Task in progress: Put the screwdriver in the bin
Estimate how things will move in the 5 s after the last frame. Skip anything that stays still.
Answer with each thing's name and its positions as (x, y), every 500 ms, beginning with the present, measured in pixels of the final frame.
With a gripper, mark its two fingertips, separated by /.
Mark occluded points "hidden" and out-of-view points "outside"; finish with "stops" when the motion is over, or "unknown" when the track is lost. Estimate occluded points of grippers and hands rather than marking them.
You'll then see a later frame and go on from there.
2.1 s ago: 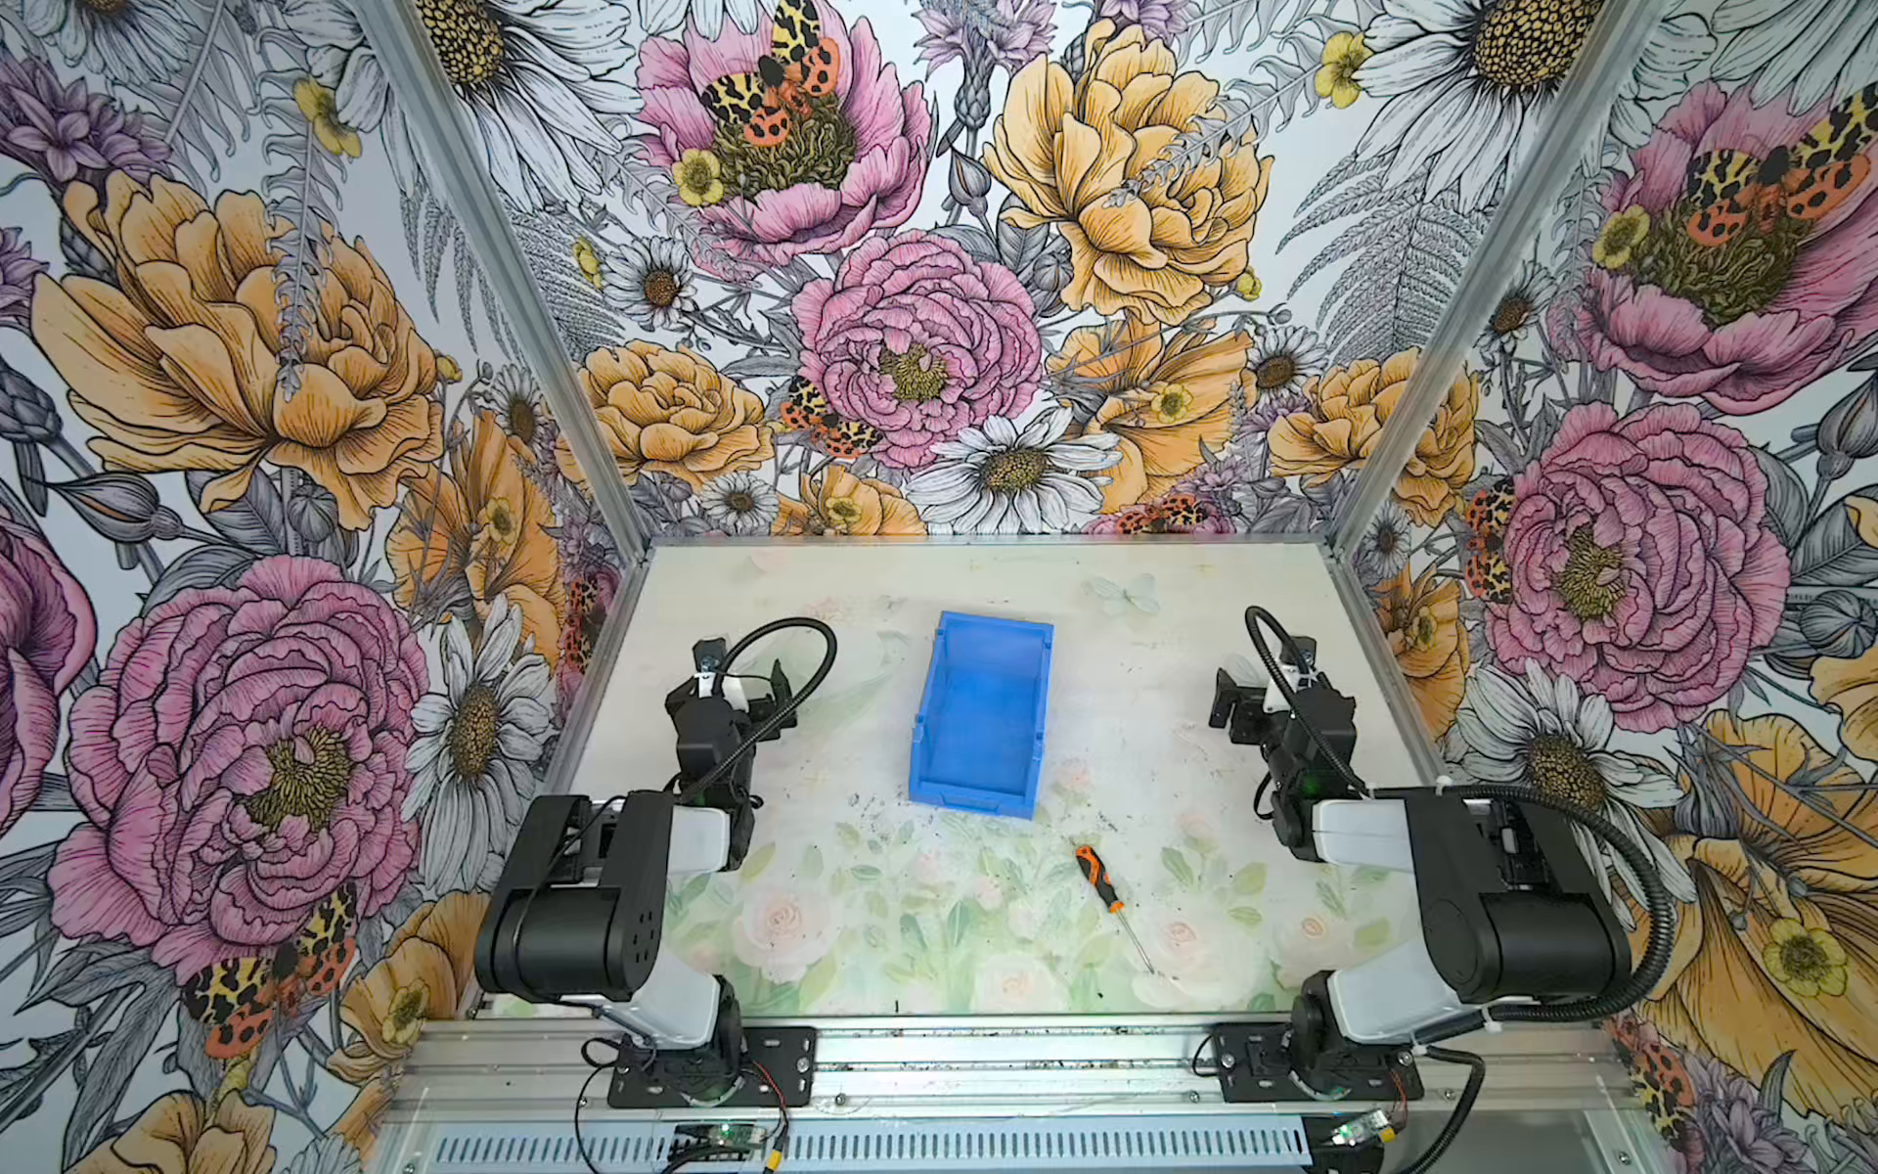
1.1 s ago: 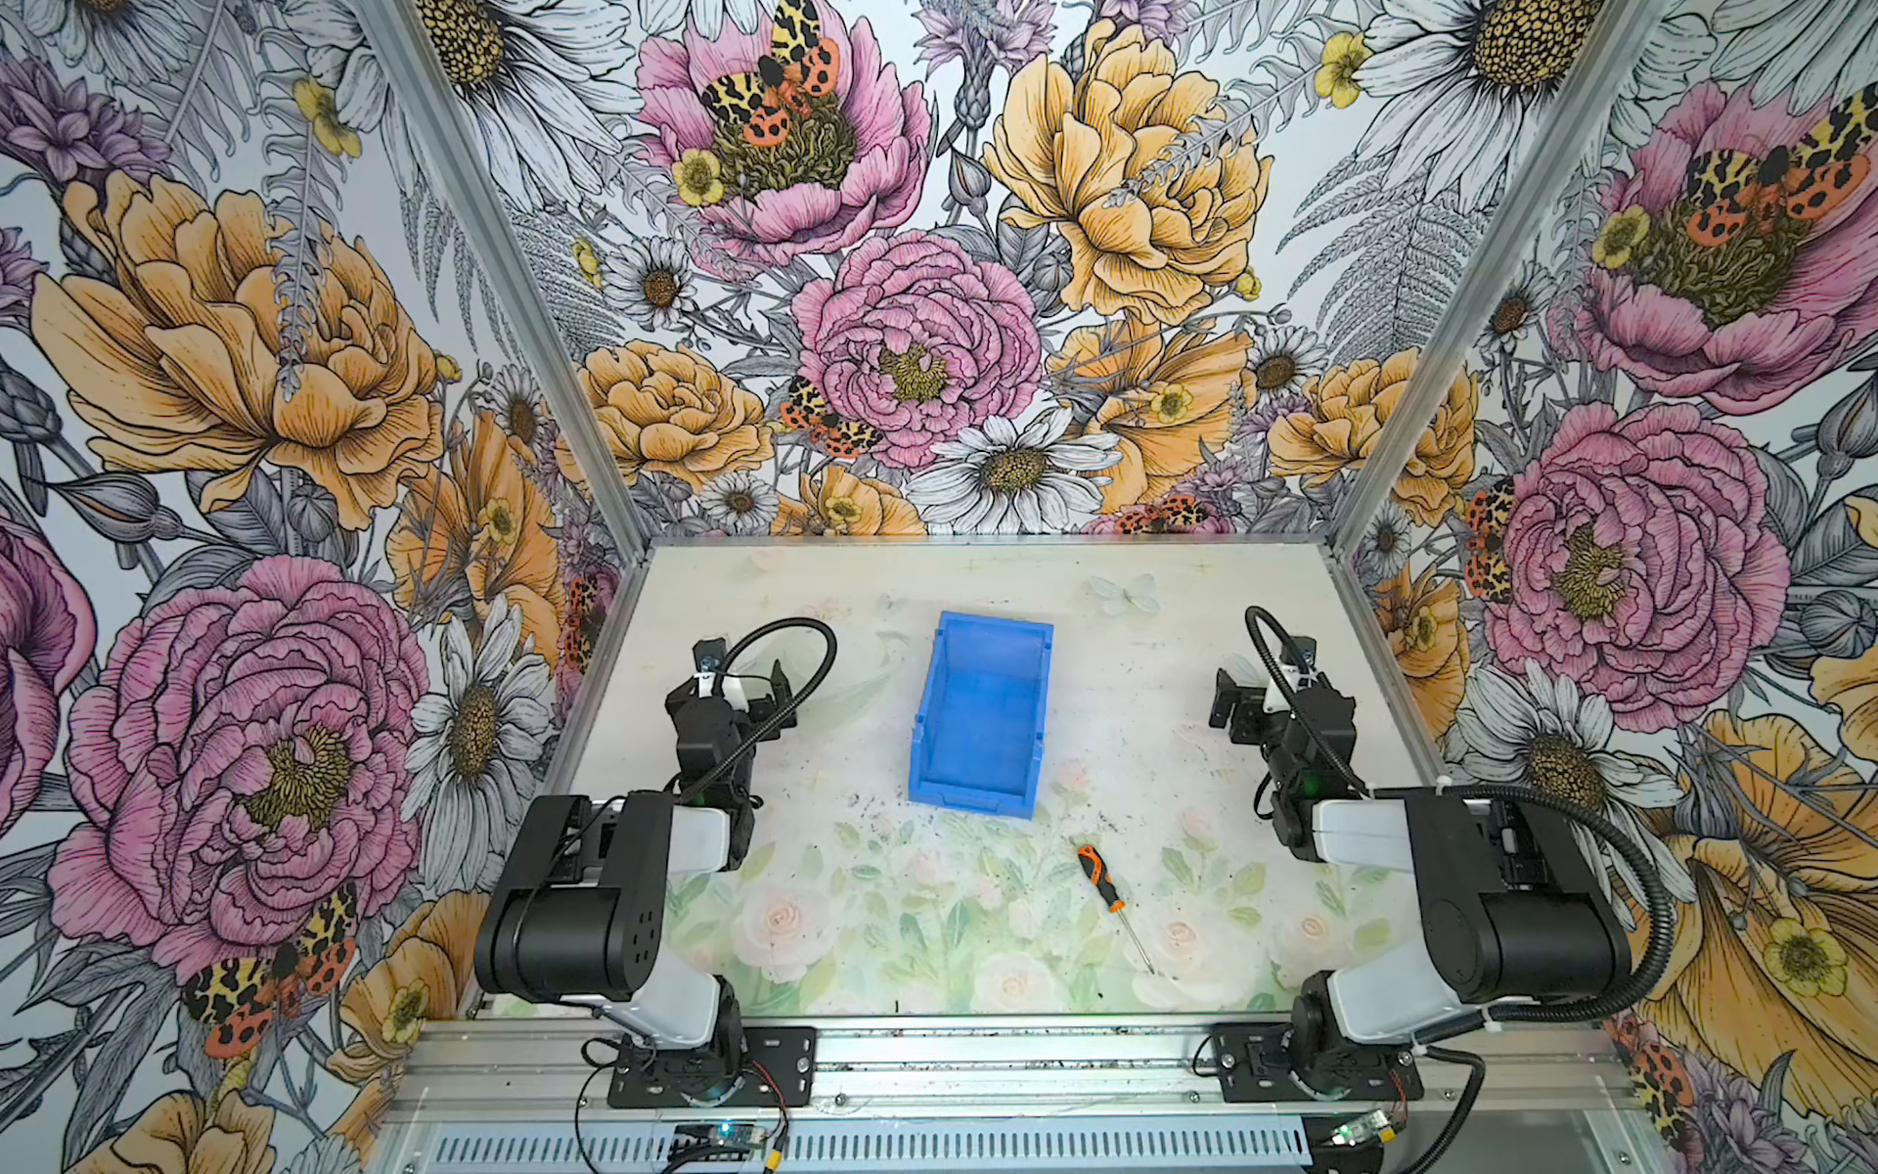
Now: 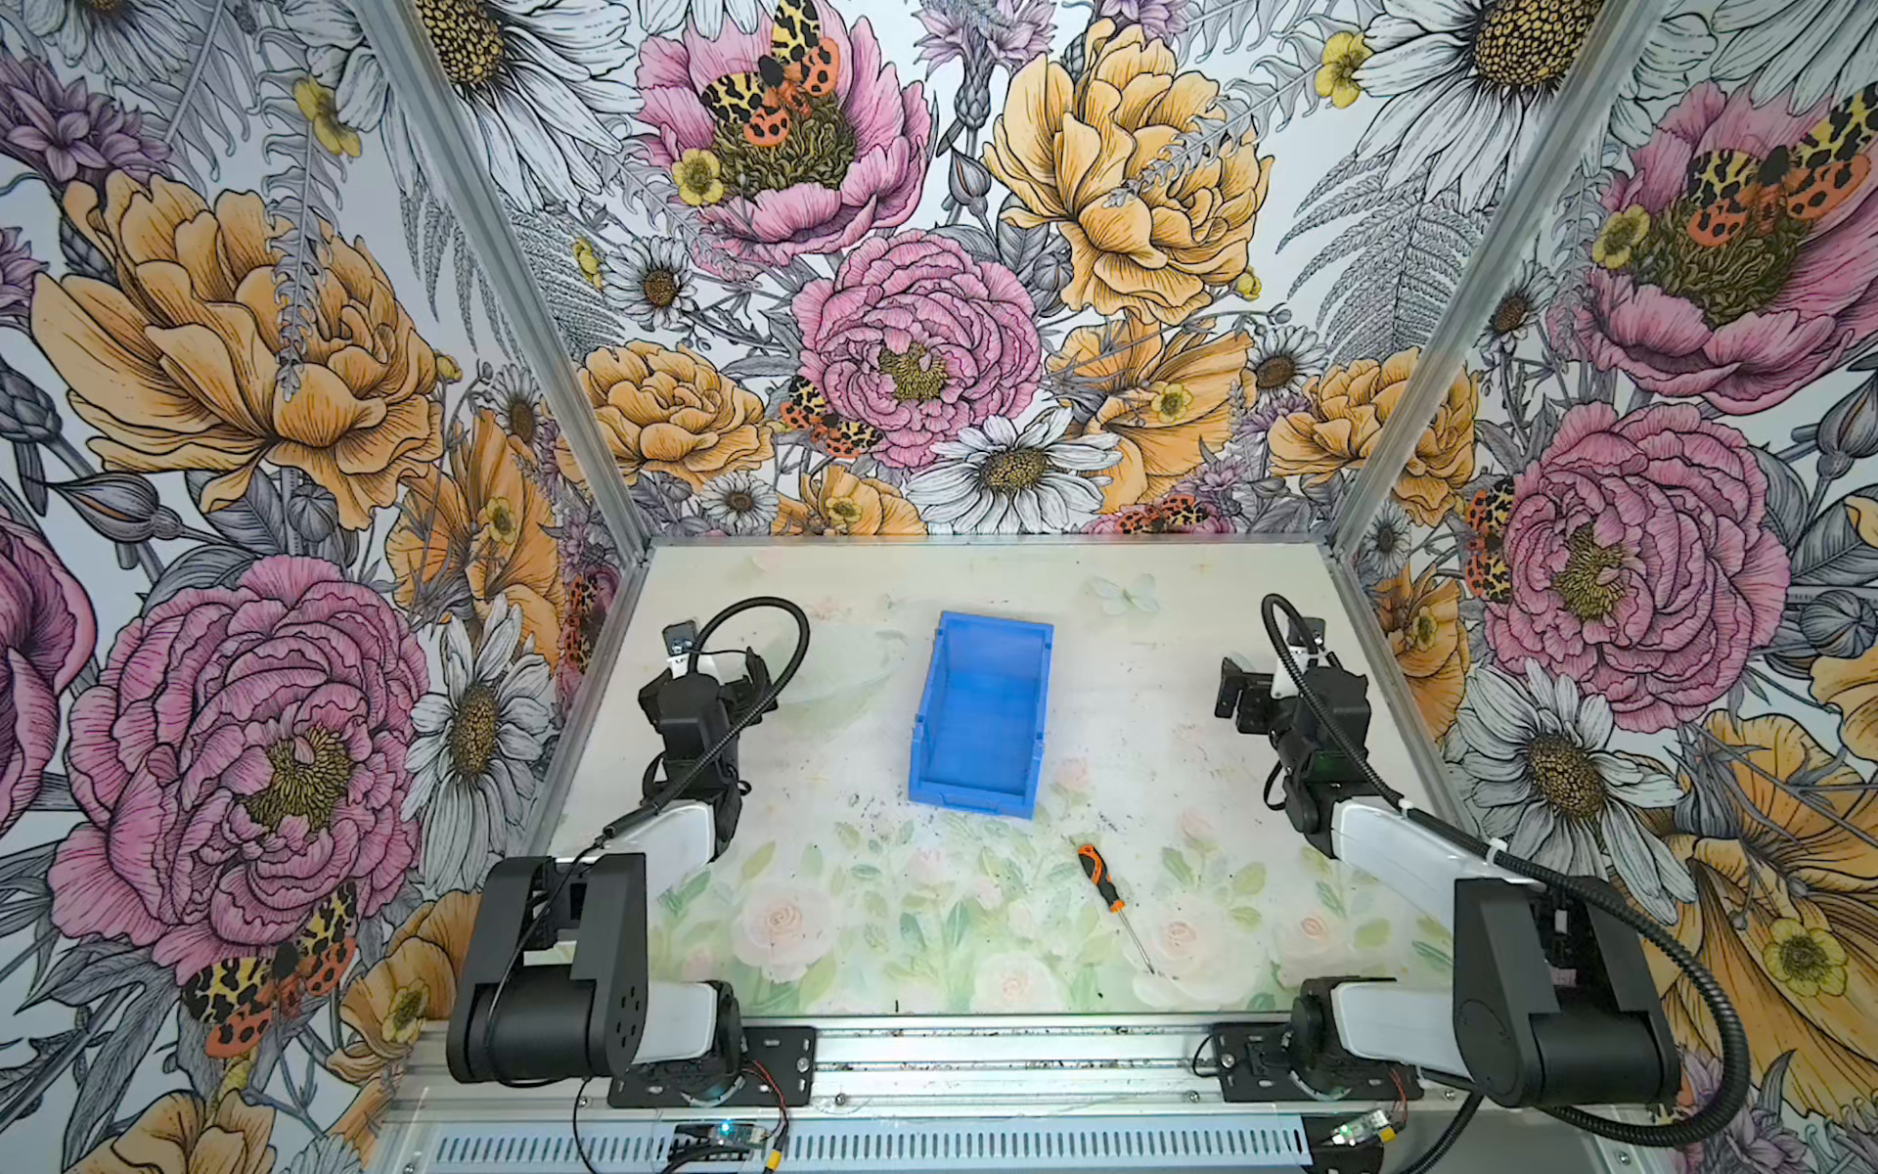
orange and black screwdriver: (1112, 901) (1112, 901) (1112, 901) (1112, 901) (1112, 901) (1112, 901) (1112, 901) (1112, 901) (1071, 819) (1027, 734) (985, 707)
left gripper: (663, 669)/(751, 652) (715, 688)/(798, 676) (767, 706)/(845, 700) (819, 725)/(892, 725) (880, 805)/(936, 811) (900, 838)/(954, 847) (895, 836)/(954, 848) (889, 831)/(954, 848) (866, 816)/(936, 834) (851, 804)/(927, 822) (845, 805)/(927, 823)
right gripper: (1227, 660)/(1309, 660) (1182, 713)/(1254, 705) (1137, 766)/(1199, 750) (1092, 819)/(1144, 795) (1085, 857)/(1134, 833) (1083, 879)/(1128, 857) (1086, 883)/(1121, 867) (1092, 883)/(1112, 875) (1056, 793)/(1080, 790) (1015, 710)/(1039, 710) (973, 689)/(997, 690)

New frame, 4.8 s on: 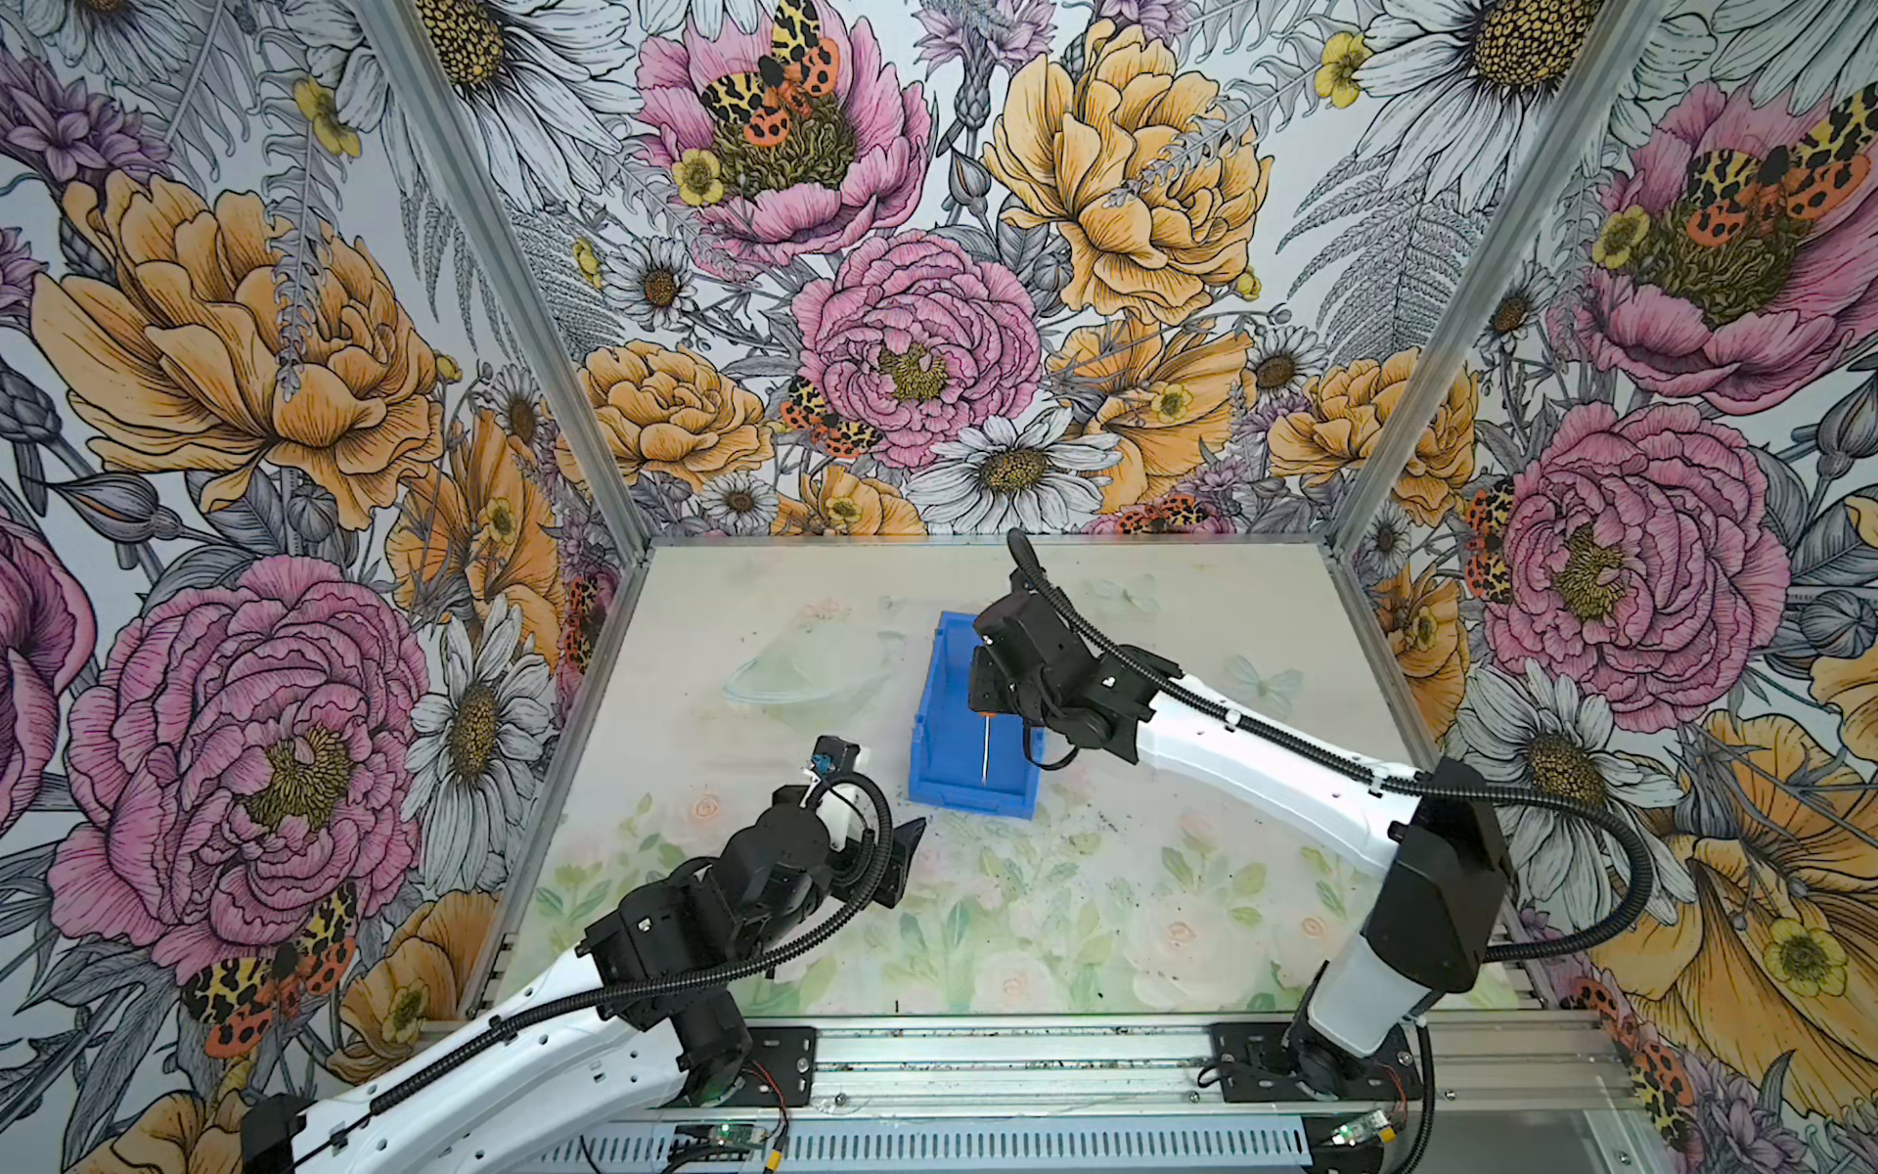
left gripper: (845, 804)/(927, 822) (845, 807)/(927, 824) (843, 807)/(927, 825) (842, 807)/(927, 825) (841, 808)/(927, 826) (840, 810)/(927, 827) (839, 810)/(925, 828) (834, 810)/(922, 828) (824, 803)/(917, 821) (804, 795)/(901, 810) (766, 781)/(872, 790)
right gripper: (977, 690)/(1001, 690) (967, 687)/(991, 690) (970, 694)/(994, 697) (969, 705)/(992, 706) (964, 712)/(994, 709) (959, 717)/(997, 712) (954, 712)/(998, 707) (947, 696)/(995, 690) (968, 681)/(1023, 675) (1086, 707)/(1156, 699) (1241, 713)/(1326, 722)

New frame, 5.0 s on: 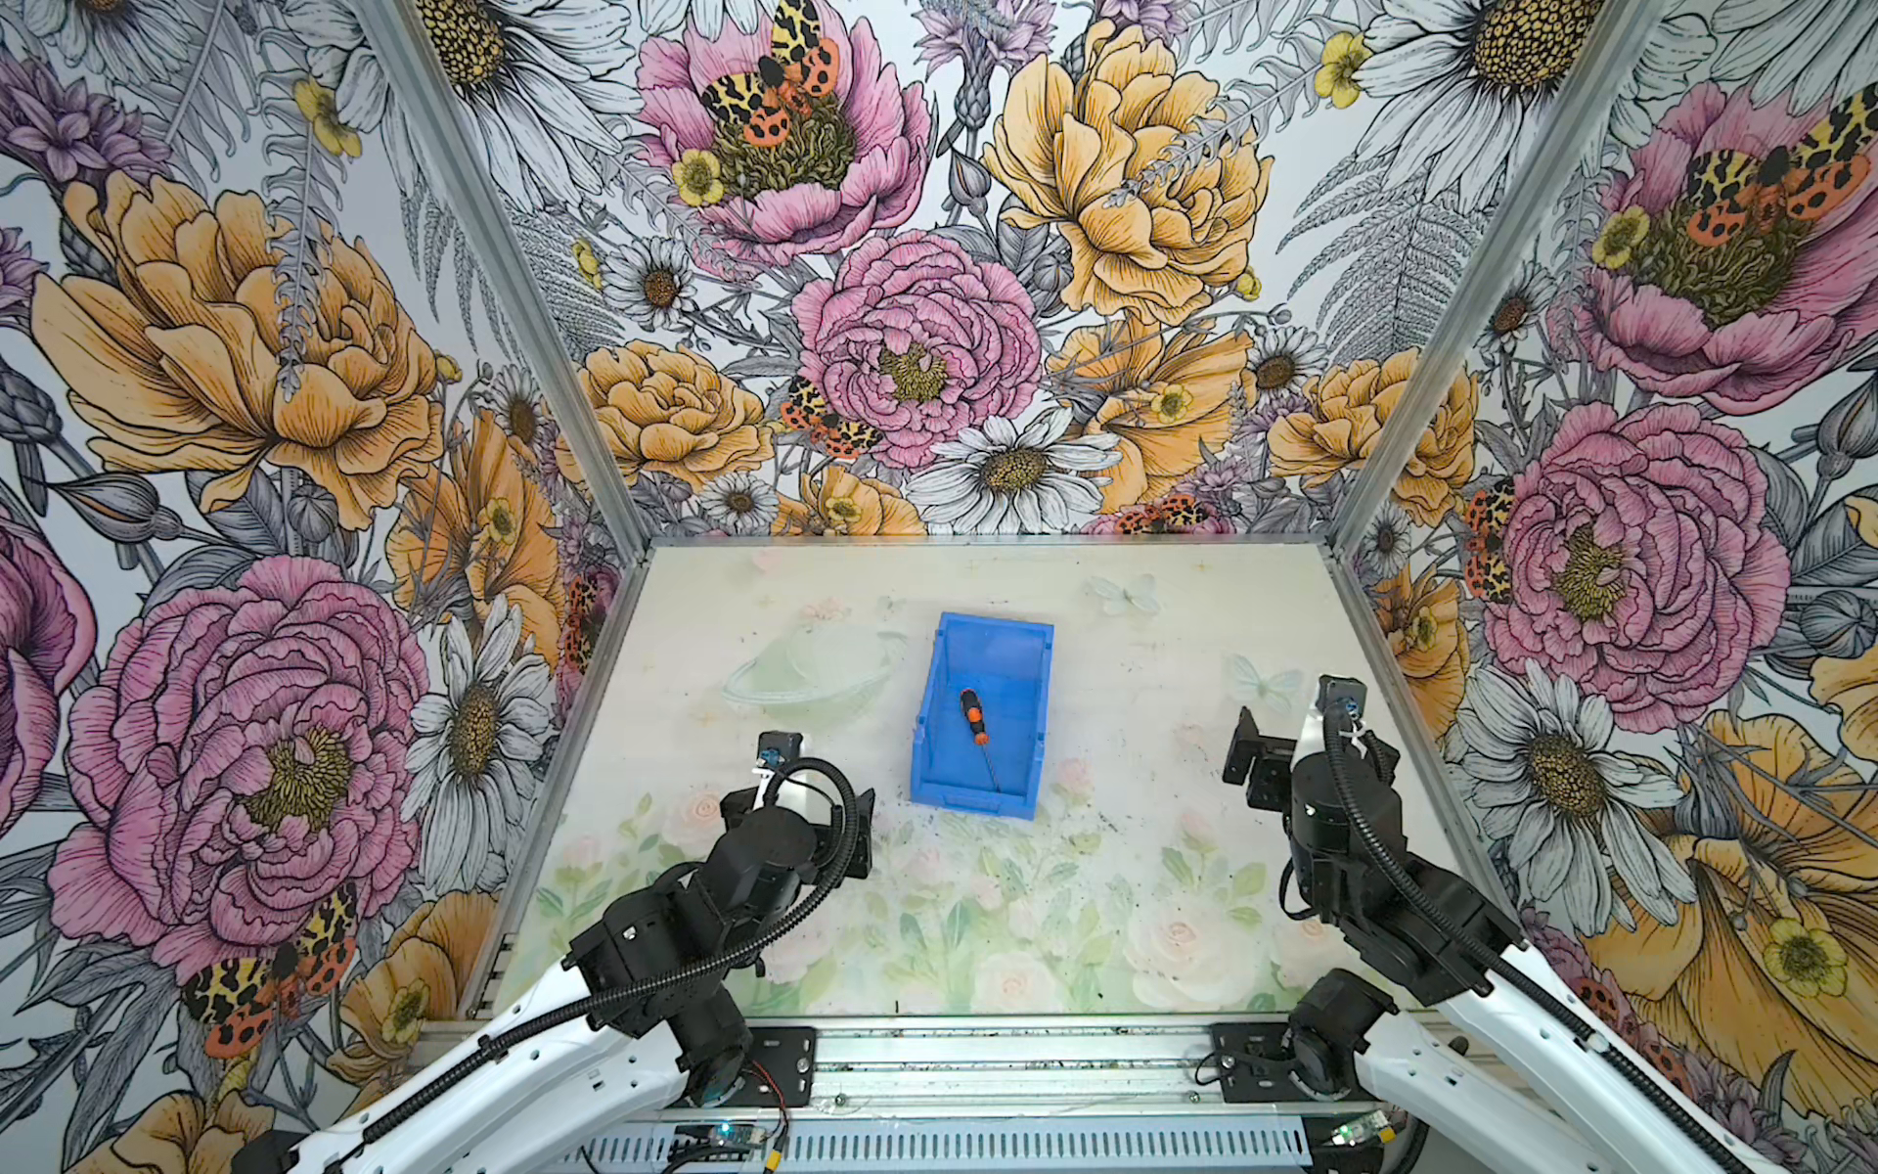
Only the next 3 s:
left gripper: (766, 781)/(872, 790) (732, 768)/(832, 768) (698, 754)/(792, 745) (701, 724)/(792, 715) (704, 694)/(792, 685) (707, 663)/(792, 655) (693, 684)/(778, 678)
right gripper: (1241, 713)/(1326, 722) (1241, 726)/(1328, 734) (1241, 740)/(1329, 745) (1233, 717)/(1318, 722) (1226, 695)/(1308, 699) (1218, 672)/(1297, 675) (1218, 672)/(1297, 675)

